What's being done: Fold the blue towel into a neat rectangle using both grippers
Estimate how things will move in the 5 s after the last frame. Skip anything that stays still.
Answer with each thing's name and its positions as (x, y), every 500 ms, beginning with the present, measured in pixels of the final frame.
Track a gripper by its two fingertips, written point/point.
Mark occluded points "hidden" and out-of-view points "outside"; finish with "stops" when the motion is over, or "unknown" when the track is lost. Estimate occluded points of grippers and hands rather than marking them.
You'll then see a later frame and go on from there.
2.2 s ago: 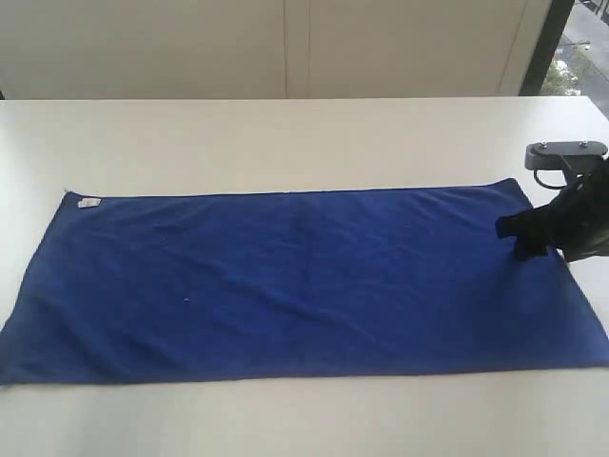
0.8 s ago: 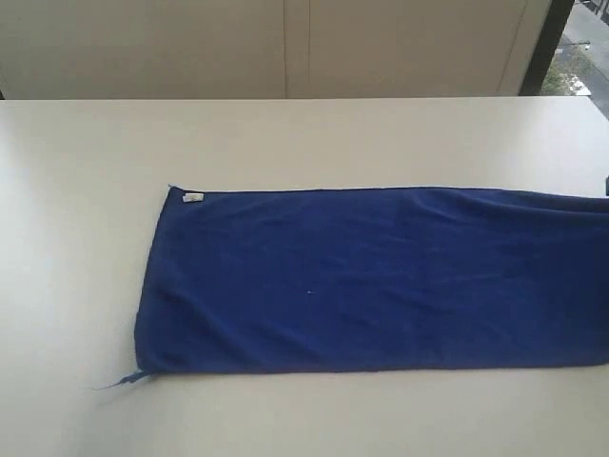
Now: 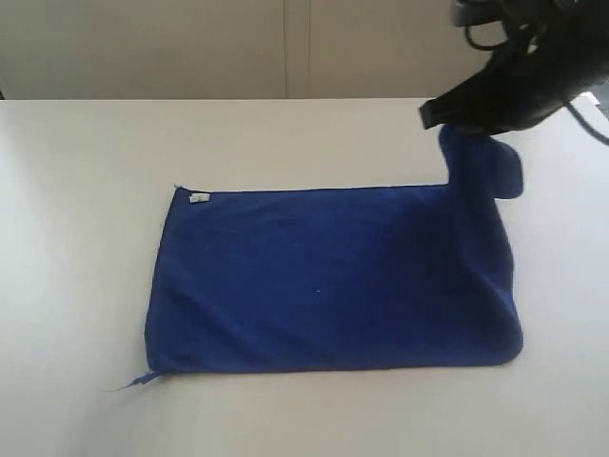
blue towel: (341, 273) (290, 281) (290, 283) (289, 283) (285, 282) (284, 282) (277, 283) (275, 283) (277, 282) (280, 281) (358, 269)
robot's right gripper: (466, 128)/(468, 128) (278, 158)/(279, 158) (204, 263)/(205, 262) (225, 191)/(227, 190) (197, 204)/(198, 203) (171, 250)/(173, 249) (140, 247)/(177, 228) (182, 199)/(189, 195) (323, 186)/(323, 186) (355, 205)/(355, 205) (463, 245)/(463, 245)

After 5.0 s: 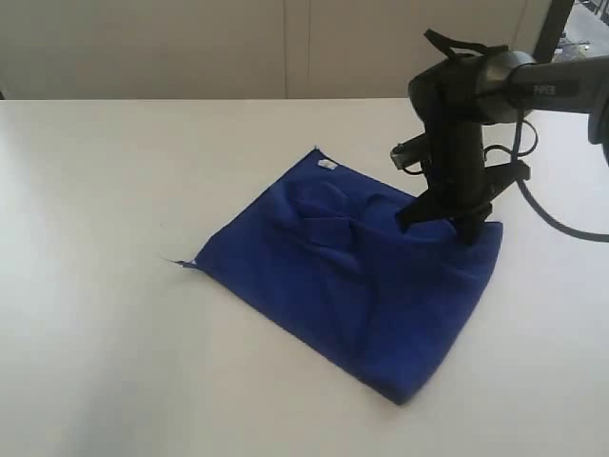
blue towel: (358, 269) (358, 269) (358, 269) (358, 268) (323, 253) (323, 253) (323, 253) (341, 261) stops
robot's right gripper: (463, 245)/(463, 245) (382, 180)/(382, 179) (264, 263)/(264, 262) (244, 266)/(244, 266) (233, 205)/(233, 205) (348, 192)/(348, 192) (410, 255)/(410, 255) (431, 274)/(431, 274) (432, 259)/(433, 259) (273, 223)/(274, 223) (246, 246)/(246, 246)

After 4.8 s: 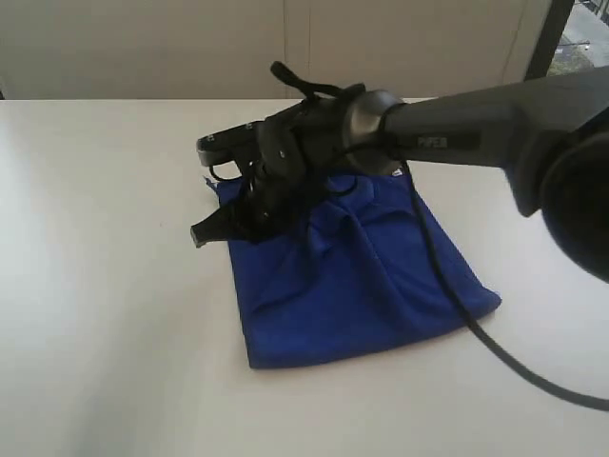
blue towel: (341, 261) (339, 259) (321, 254) stops
robot's left gripper: outside outside outside outside outside outside outside outside (8, 278)/(12, 277) (191, 207)/(194, 207) (282, 189)/(285, 188)
robot's right gripper: (247, 237)/(247, 237) (241, 247)/(241, 247) (225, 225)/(226, 225) (228, 213)/(228, 213) (310, 200)/(310, 200) (416, 186)/(416, 186) (416, 182)/(417, 182) (414, 179)/(414, 179) (409, 182)/(410, 182) (398, 172)/(398, 172) (385, 187)/(385, 187)

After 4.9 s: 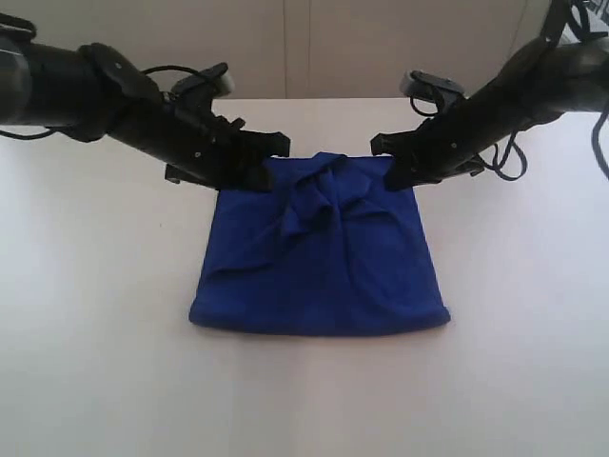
robot's left gripper: (268, 186)/(271, 185) (307, 200)/(323, 203) (315, 191)/(335, 216) (306, 200)/(323, 228) (315, 182)/(317, 185) (291, 219)/(293, 223) (284, 178)/(307, 199) (244, 212)/(276, 201) (256, 227)/(286, 208) (270, 240)/(299, 217) (281, 225)/(288, 219)

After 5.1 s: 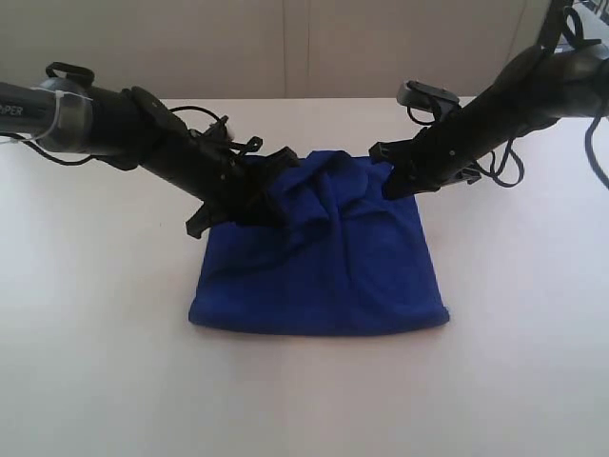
robot's left gripper: (283, 223)/(286, 221) (257, 196)/(260, 194) (221, 198)/(224, 198) (212, 207)/(215, 206) (211, 208)/(214, 207) (211, 208)/(214, 207) (211, 209)/(214, 208) (211, 215)/(214, 214) (212, 221)/(215, 220) (212, 221)/(215, 220) (206, 190)/(209, 191)
robot's right gripper: (383, 195)/(383, 195) (383, 195)/(383, 195) (365, 171)/(373, 173) (360, 174)/(361, 174) (327, 170)/(327, 170) (320, 166)/(320, 166) (305, 168)/(319, 174) (289, 163)/(301, 172) (294, 176)/(306, 181) (292, 186)/(296, 187) (338, 157)/(339, 156)

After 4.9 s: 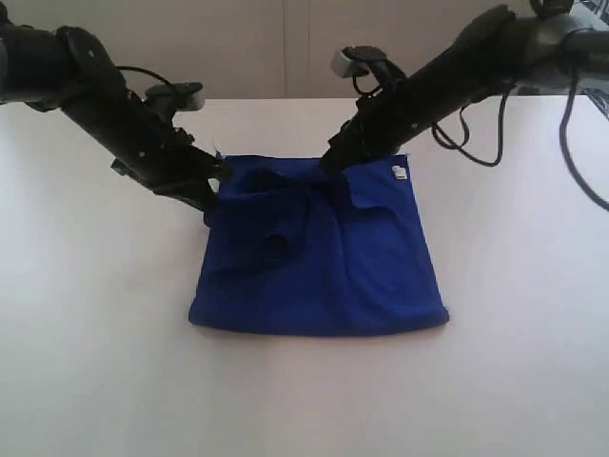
blue towel: (318, 250) (313, 235) (312, 241) (310, 251) (316, 265) (316, 273) (306, 276) (311, 286) (307, 282) (305, 285) (320, 282)
robot's left gripper: (210, 212)/(213, 212) (173, 181)/(175, 183) (154, 197)/(156, 199) (122, 219)/(124, 222) (114, 209)/(117, 213) (95, 188)/(98, 192) (91, 170)/(93, 174) (92, 209)/(94, 213) (82, 225)/(85, 229) (86, 196)/(89, 200) (130, 190)/(133, 193)
robot's right gripper: (317, 172)/(317, 172) (376, 114)/(377, 114) (424, 118)/(425, 117) (470, 169)/(471, 168) (497, 203)/(498, 202) (487, 235)/(488, 234) (487, 235)/(488, 234) (523, 223)/(523, 222) (532, 190)/(533, 188) (496, 205)/(497, 204) (494, 172)/(495, 171)

